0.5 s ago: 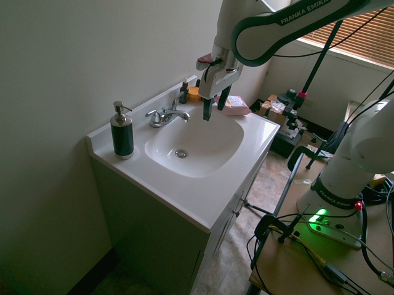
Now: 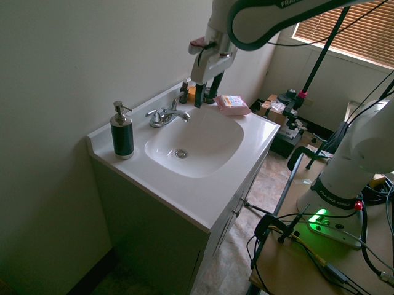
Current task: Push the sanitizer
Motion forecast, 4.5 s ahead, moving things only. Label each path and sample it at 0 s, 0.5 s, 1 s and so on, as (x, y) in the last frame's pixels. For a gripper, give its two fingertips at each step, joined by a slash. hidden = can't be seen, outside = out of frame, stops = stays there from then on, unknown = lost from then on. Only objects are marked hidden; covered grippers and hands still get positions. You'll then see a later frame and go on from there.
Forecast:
robot gripper: (197, 107)/(211, 98) (172, 103)/(184, 95) (147, 99)/(156, 92) (123, 95)/(130, 90) (121, 101)/(125, 100) (119, 105)/(122, 104) (119, 106)/(122, 105) (119, 108)/(122, 107) (129, 96)/(132, 95) (139, 83)/(142, 82)

